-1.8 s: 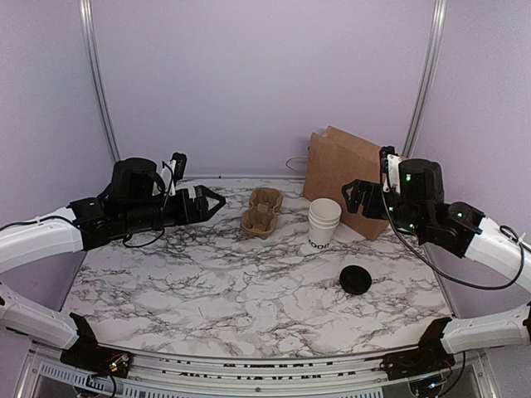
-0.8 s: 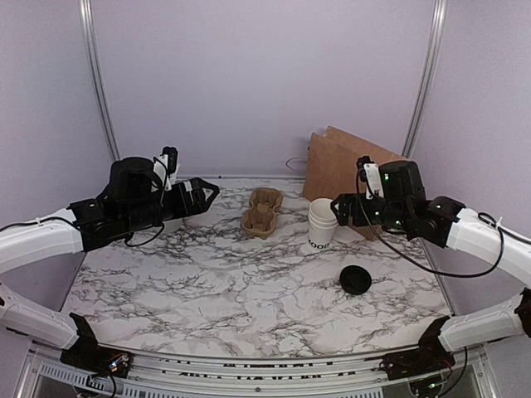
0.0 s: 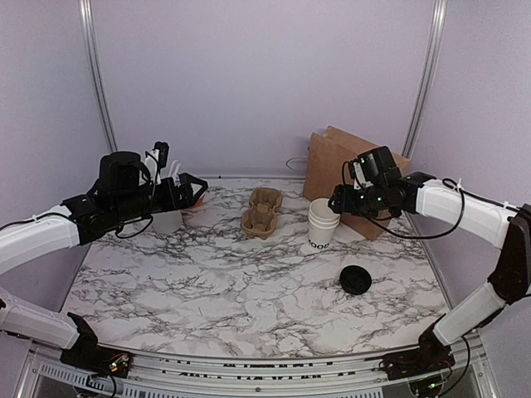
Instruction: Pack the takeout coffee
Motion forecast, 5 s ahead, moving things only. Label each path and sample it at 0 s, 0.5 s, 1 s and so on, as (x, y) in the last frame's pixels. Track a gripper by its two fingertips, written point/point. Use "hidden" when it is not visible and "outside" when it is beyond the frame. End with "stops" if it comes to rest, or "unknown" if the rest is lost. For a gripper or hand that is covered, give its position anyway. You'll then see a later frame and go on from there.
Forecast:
white paper cup: (324, 221) (324, 221) (322, 221) (320, 221) (319, 222) (319, 208) (319, 193) (302, 184) (257, 230) (245, 265) (246, 277)
robot's left gripper: (180, 191)/(206, 185) (176, 192)/(201, 185) (174, 190)/(199, 183) (173, 190)/(198, 182) (172, 191)/(197, 183) (172, 191)/(197, 183) (176, 190)/(201, 183) (178, 176)/(204, 168) (170, 179)/(197, 169) (165, 187)/(192, 177) (166, 190)/(192, 179)
robot's right gripper: (330, 204)/(351, 208) (330, 204)/(346, 206) (329, 208)/(342, 209) (332, 211)/(339, 211) (333, 209)/(335, 209) (333, 201)/(333, 201) (335, 184)/(335, 184) (326, 164)/(326, 164) (267, 211)/(267, 211) (250, 250)/(250, 250) (250, 263)/(257, 259)

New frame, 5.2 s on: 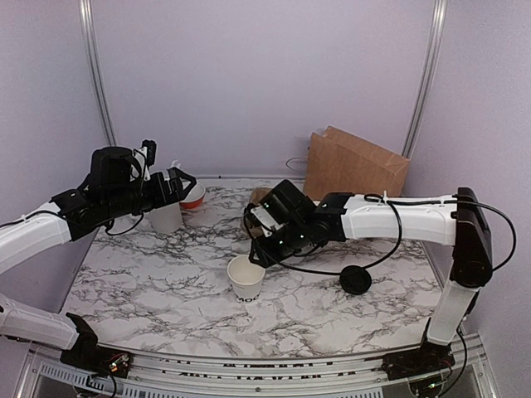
black cup lid: (355, 279) (355, 279) (355, 279) (355, 279) (355, 279) (355, 279) (356, 276) (366, 277) stops
black cup lid: (355, 281) (355, 281) (355, 281) (355, 281) (355, 281) (355, 281) (356, 279) (366, 279) stops
robot's left gripper: (168, 191)/(194, 181) (180, 193)/(205, 183) (190, 194)/(215, 184) (190, 192)/(214, 183) (189, 192)/(214, 182) (189, 192)/(214, 182) (191, 189)/(216, 178) (194, 192)/(218, 180) (200, 196)/(223, 182) stops
robot's right gripper: (250, 260)/(260, 256) (306, 244)/(319, 243) (341, 264)/(354, 264) (336, 272)/(348, 271) (338, 278)/(348, 277) (339, 278)/(346, 278) (343, 275)/(345, 275) (346, 273)/(347, 273) (347, 272)/(358, 272) (347, 273)/(360, 272) (348, 278)/(357, 276)

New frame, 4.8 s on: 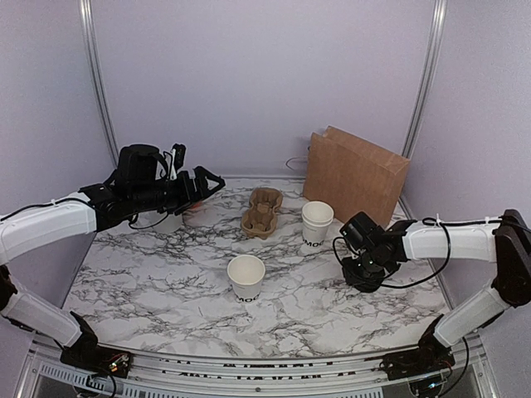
black cup lid: (367, 277) (366, 274) (359, 270) (354, 257) (323, 222) (290, 189) (251, 170) (247, 160) (247, 155) stops
black cup lid: (367, 279) (366, 276) (359, 272) (354, 274) stops
robot's left gripper: (201, 197)/(224, 184) (203, 199)/(226, 186) (204, 199)/(227, 186) (204, 203)/(227, 190) (205, 205)/(227, 192) (206, 196)/(225, 184) (208, 181)/(224, 181) (216, 150)/(230, 169) (231, 146)/(247, 170) (233, 144)/(250, 167) (237, 146)/(252, 167)
robot's right gripper: (347, 277)/(357, 275) (352, 274)/(354, 274) (347, 267)/(349, 267) (340, 255)/(341, 255) (324, 238)/(324, 238) (275, 185)/(276, 185) (246, 163)/(247, 164) (244, 149)/(244, 150) (245, 145)/(244, 147) stops

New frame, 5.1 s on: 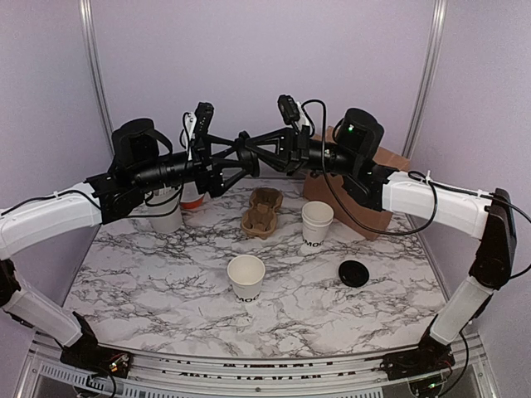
black cup lid: (248, 154) (249, 155) (250, 155) (248, 154) (244, 165) (247, 202) (247, 236) (243, 259) (243, 265) stops
robot's left gripper: (238, 146)/(252, 166) (241, 148)/(254, 166) (241, 149)/(253, 164) (240, 149)/(252, 163) (234, 160)/(246, 171) (236, 199)/(253, 207) (233, 233)/(254, 242) (229, 252)/(252, 265) (229, 254)/(252, 268) (232, 256)/(255, 269) (233, 255)/(256, 269)
robot's right gripper: (246, 144)/(245, 146) (246, 146)/(245, 148) (246, 145)/(245, 148) (246, 146)/(244, 152) (258, 143)/(263, 150) (272, 164)/(284, 167) (282, 185)/(295, 187) (284, 198)/(297, 199) (284, 202)/(297, 202) stops

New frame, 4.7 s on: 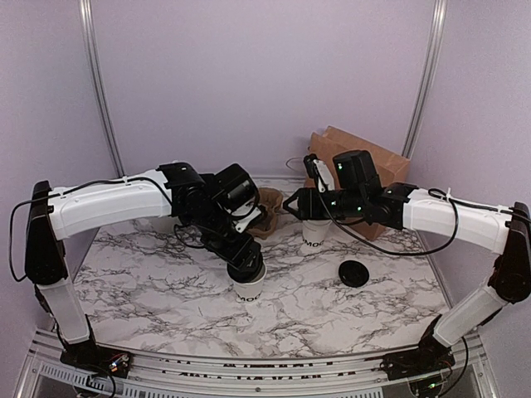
robot's left gripper: (232, 256)/(255, 270) (234, 254)/(258, 268) (236, 252)/(260, 267) (215, 238)/(240, 246) (214, 253)/(234, 254) (214, 255)/(233, 256) (216, 257)/(234, 258) (216, 261)/(234, 262) stops
robot's right gripper: (284, 205)/(298, 206) (285, 206)/(298, 206) (285, 207)/(298, 207) (275, 223)/(288, 221) (264, 252)/(277, 247) (258, 257)/(270, 253) (255, 262)/(264, 258) (253, 262)/(263, 259) (253, 263)/(263, 260) (254, 254)/(267, 250) (274, 264)/(285, 262)

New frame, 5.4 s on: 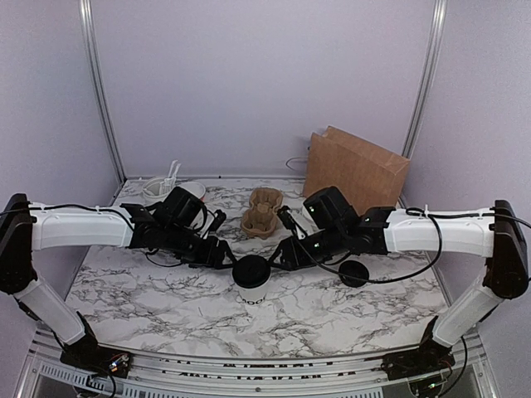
black cup lid: (251, 271) (252, 274) (252, 275) (251, 276) (252, 277) (252, 277) (252, 277) (252, 277) (254, 276) (259, 277) (261, 276)
robot's left gripper: (218, 264)/(236, 265) (221, 265)/(238, 266) (221, 265)/(239, 266) (221, 266)/(239, 267) (222, 264)/(240, 265) (225, 256)/(243, 257) (218, 272)/(236, 273) (217, 279)/(236, 279) (219, 281)/(238, 281) (223, 281)/(242, 282) (227, 281)/(246, 281)
robot's right gripper: (269, 263)/(280, 262) (268, 268)/(278, 267) (269, 270)/(279, 269) (268, 273)/(278, 271) (268, 270)/(279, 268) (269, 264)/(281, 261) (268, 264)/(279, 260) (263, 266)/(274, 262) (259, 273)/(270, 268) (261, 273)/(272, 269) (264, 272)/(274, 268)

